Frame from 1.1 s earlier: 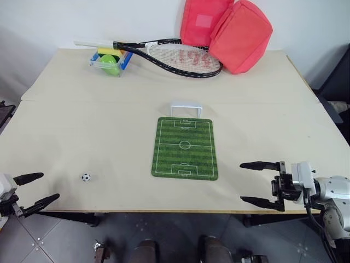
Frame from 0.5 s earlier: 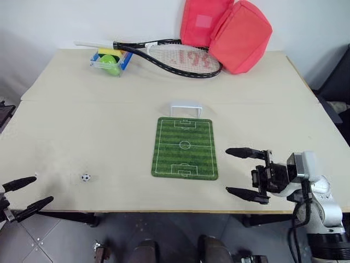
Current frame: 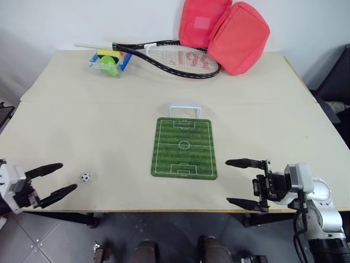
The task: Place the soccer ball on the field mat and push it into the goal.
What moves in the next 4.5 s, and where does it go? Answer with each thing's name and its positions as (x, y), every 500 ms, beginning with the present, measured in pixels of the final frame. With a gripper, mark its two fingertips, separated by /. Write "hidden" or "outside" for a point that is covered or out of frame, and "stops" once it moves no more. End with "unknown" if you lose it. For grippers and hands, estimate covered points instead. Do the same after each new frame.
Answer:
small black-and-white soccer ball: (86, 178) (85, 178) (113, 175) (158, 171) (188, 168) (189, 165) (187, 167) (188, 169) (189, 169) hidden
left gripper: (63, 165)/(77, 186) (88, 169)/(96, 181) (119, 170)/(123, 178) (164, 166)/(167, 175) (193, 164)/(195, 176) (195, 159)/(196, 182) (167, 168)/(167, 188) (151, 179)/(151, 193) (185, 180)/(186, 185) (199, 156)/(200, 159)
right gripper: (225, 163)/(226, 199) (225, 161)/(225, 197) (235, 161)/(231, 195) (251, 162)/(244, 194) (261, 163)/(250, 194) (257, 162)/(246, 193) (257, 159)/(246, 190) (257, 157)/(247, 187) (257, 159)/(247, 189) (259, 155)/(244, 182)

